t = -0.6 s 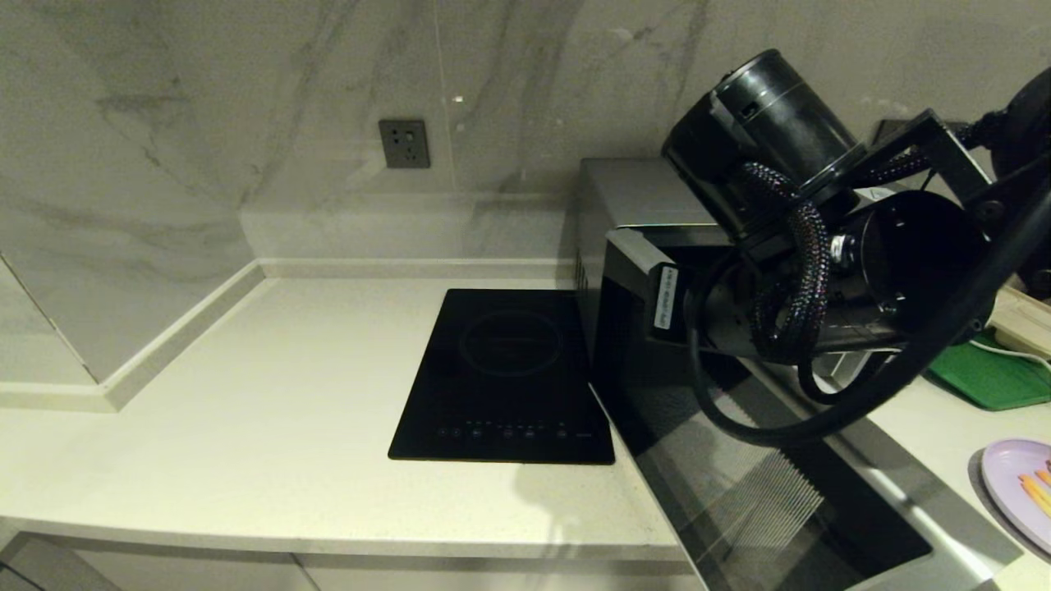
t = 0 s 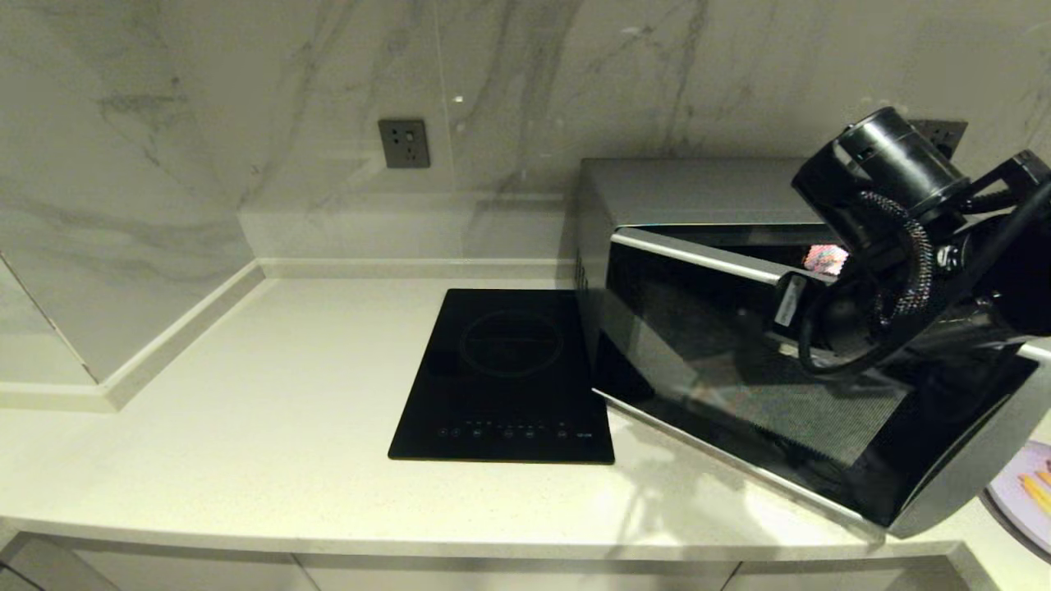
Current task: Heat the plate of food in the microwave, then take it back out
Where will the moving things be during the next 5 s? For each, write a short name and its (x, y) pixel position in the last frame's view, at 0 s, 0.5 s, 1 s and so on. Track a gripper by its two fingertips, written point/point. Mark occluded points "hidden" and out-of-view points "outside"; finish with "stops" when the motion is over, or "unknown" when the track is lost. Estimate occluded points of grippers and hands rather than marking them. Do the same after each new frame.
microwave door: (800, 373) (791, 352) (782, 332) (778, 322) (778, 320) (778, 320) (778, 320) (776, 319) stops
robot's right gripper: (791, 358)/(794, 359) (862, 326)/(864, 327) (933, 303)/(935, 305) (955, 300)/(956, 301) (952, 301)/(954, 303) (957, 314)/(959, 315) (935, 312)/(937, 313) (916, 282)/(918, 283) (911, 270)/(912, 272) (907, 272)/(909, 273) (939, 303)/(941, 304)

